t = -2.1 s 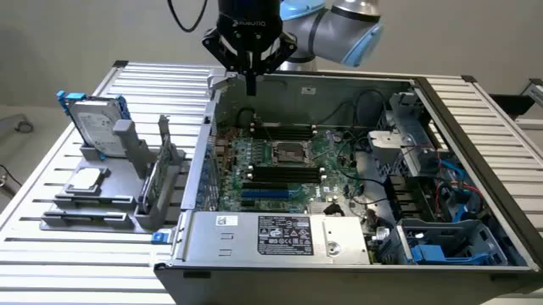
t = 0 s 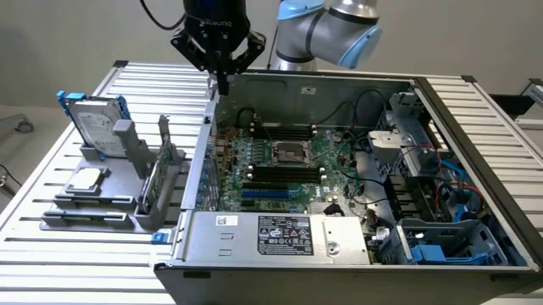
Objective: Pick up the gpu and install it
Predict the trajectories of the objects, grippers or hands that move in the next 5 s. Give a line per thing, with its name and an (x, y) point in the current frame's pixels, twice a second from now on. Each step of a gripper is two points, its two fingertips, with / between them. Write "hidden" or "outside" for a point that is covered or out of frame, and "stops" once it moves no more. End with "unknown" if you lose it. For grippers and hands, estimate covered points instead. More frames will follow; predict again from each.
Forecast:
gripper: (224, 92)/(224, 92) (209, 93)/(209, 93) (194, 94)/(194, 94) (180, 96)/(179, 96) (165, 98)/(165, 98) (151, 100)/(150, 100) (141, 103)/(140, 103) (139, 110)/(138, 110) stops

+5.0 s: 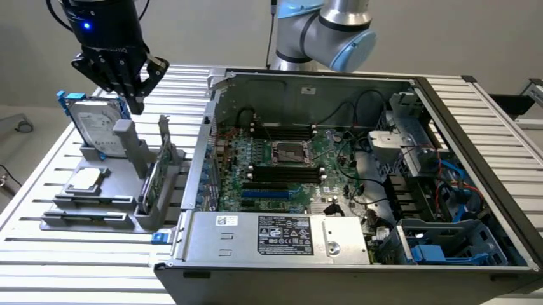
gripper: (138, 112)/(138, 112) (143, 112)/(133, 111) (147, 114)/(130, 113) (147, 120)/(131, 119) (148, 126)/(132, 125) (149, 131)/(133, 130) (150, 136)/(134, 135) (151, 141)/(135, 139) (153, 146)/(137, 144) (156, 150)/(140, 149) (158, 155)/(142, 154)

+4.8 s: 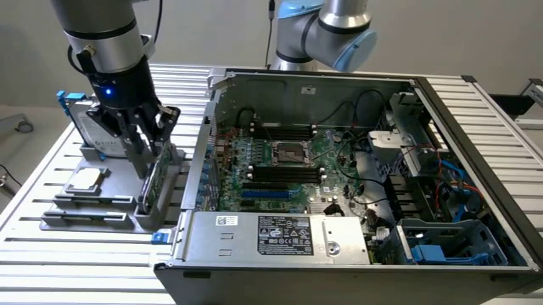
gripper: (157, 153)/(142, 152) (158, 157)/(143, 156) (160, 161)/(145, 160) (162, 165)/(147, 164) (163, 168)/(148, 167) (163, 169)/(148, 168) stops

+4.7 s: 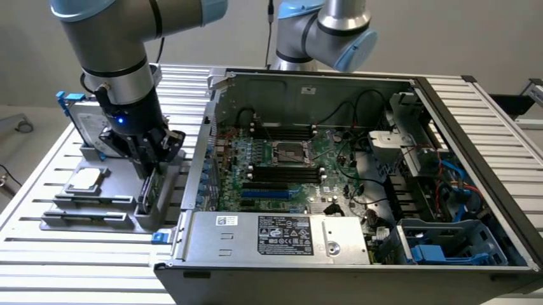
graphics card: (156, 176) (156, 176) (155, 176) (155, 175) (154, 172) (153, 167) (151, 159) (149, 151) (147, 142) (148, 133) (156, 123)
gripper: (162, 171)/(149, 170) (160, 171)/(151, 170) (160, 171)/(151, 170) (160, 170)/(150, 169) (158, 165)/(149, 165) (157, 160)/(147, 159) (154, 152)/(144, 152) (150, 143)/(140, 142) (148, 133)/(138, 133) (153, 123)/(142, 122) (163, 112)/(152, 111)

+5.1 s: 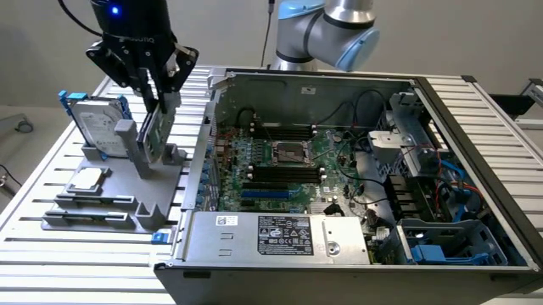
graphics card: (158, 121) (169, 110) (182, 103) (195, 103) (211, 107) (228, 111) (246, 115) (263, 119) (278, 122) (291, 126) (296, 127)
gripper: (165, 109)/(154, 108) (177, 97)/(165, 96) (190, 88)/(178, 87) (206, 89)/(193, 87) (222, 91)/(210, 90) (239, 97)/(227, 95) (254, 101)/(243, 100) (269, 105)/(258, 104) (284, 109)/(273, 108) (298, 113)/(287, 112) (309, 115)/(299, 114)

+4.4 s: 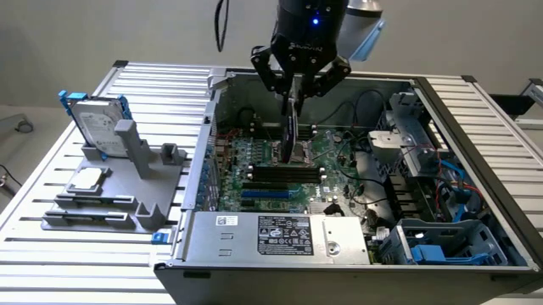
graphics card: (290, 125) (295, 127) (300, 128) (305, 130) (310, 131) stops
gripper: (295, 112)/(284, 111) (308, 115)/(297, 114) (311, 117)/(301, 116) (311, 120)/(302, 119) stops

